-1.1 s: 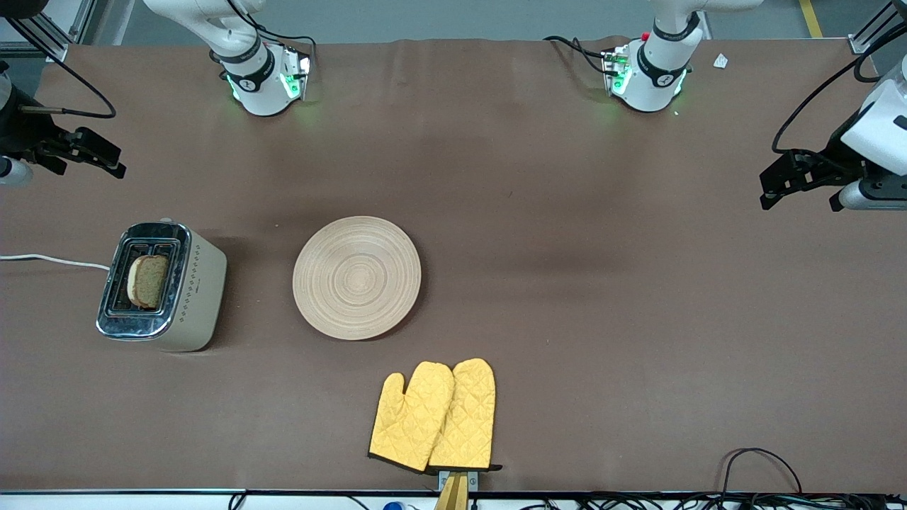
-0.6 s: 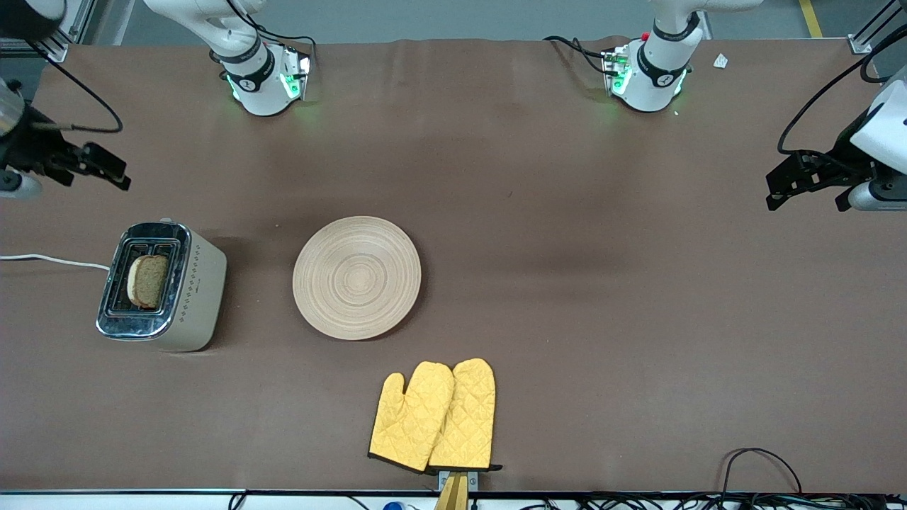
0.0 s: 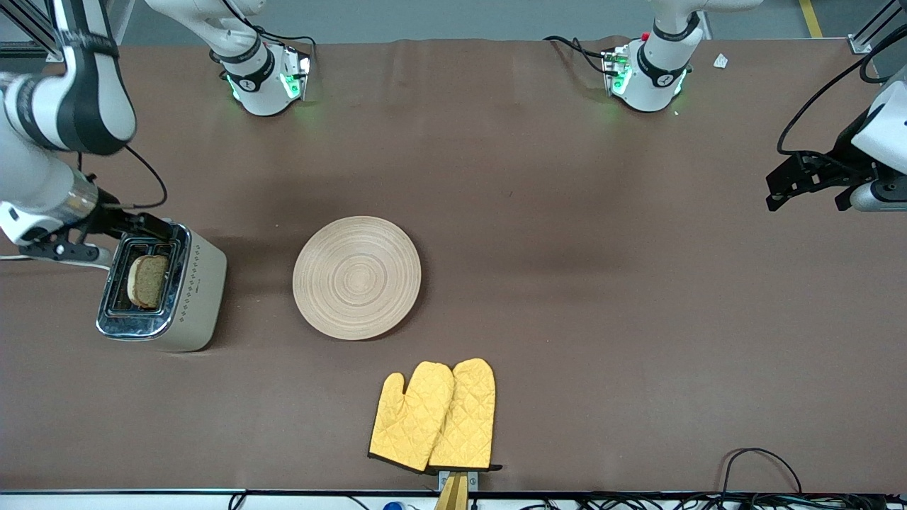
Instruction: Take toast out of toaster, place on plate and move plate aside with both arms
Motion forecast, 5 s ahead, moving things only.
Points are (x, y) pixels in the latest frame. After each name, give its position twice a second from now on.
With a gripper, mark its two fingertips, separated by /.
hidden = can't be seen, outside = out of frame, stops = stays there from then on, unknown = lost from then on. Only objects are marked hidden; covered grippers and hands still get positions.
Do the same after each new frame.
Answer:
slice of toast: (149, 282) (149, 282) (145, 282) (175, 276) (288, 259) (350, 255) (348, 259) (339, 263) (350, 269) (378, 277) (406, 284)
round wooden plate: (357, 278) (357, 278) (357, 278) (357, 278) (357, 278) (357, 278) (357, 278) (357, 278) (373, 282) (401, 290) (428, 298)
robot's left gripper: (772, 206)/(835, 206) (772, 206)/(835, 206) (772, 206)/(834, 206) (746, 211)/(804, 214) (647, 226)/(685, 232) (551, 279)/(576, 276) (465, 294)/(490, 291) (408, 282)/(434, 281) (403, 278)/(415, 279) (405, 283)/(408, 284) (478, 305)/(481, 306)
robot's right gripper: (121, 236)/(165, 239) (123, 263)/(165, 267) (134, 268)/(147, 270) (123, 260)/(129, 261) (283, 249)/(285, 249) (344, 233)/(346, 232) (320, 247)/(340, 247) (307, 247)/(339, 247) (197, 242)/(230, 236) (71, 168)/(121, 162) outside/(54, 162)

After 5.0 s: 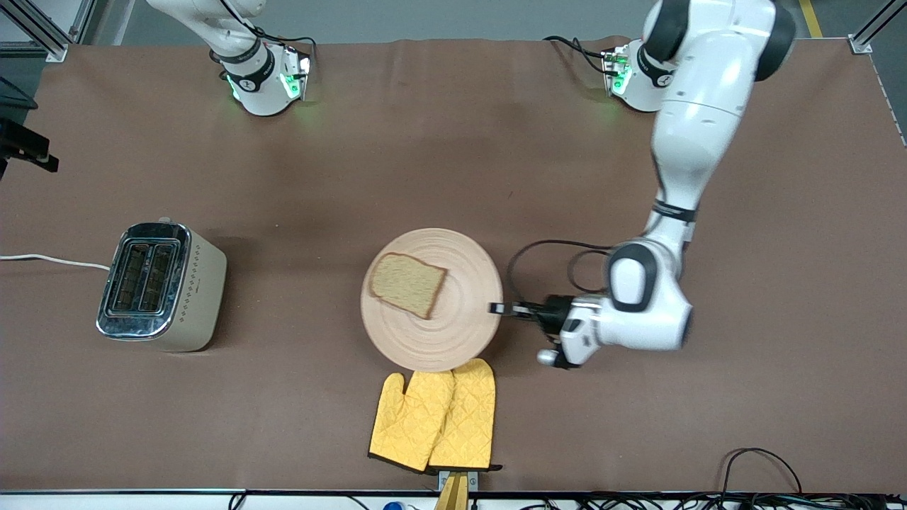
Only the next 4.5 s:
slice of toast: (408, 285) (496, 290) (584, 295) (619, 299) (626, 300) stops
round wooden plate: (431, 299) (520, 305) (609, 310) (645, 312) (651, 315) stops
robot's left gripper: (490, 308)/(492, 308) (611, 322)/(612, 323) (683, 320)/(683, 322) (708, 318)/(708, 319) (710, 319)/(711, 322) (714, 332)/(733, 346) (691, 326)/(736, 346) (739, 300)/(800, 315) (794, 290)/(858, 304) (825, 266)/(891, 282)
robot's right gripper: outside/(55, 166) (6, 175)/(68, 179) (8, 174)/(69, 178) (12, 174)/(73, 177) (18, 174)/(79, 176) stops

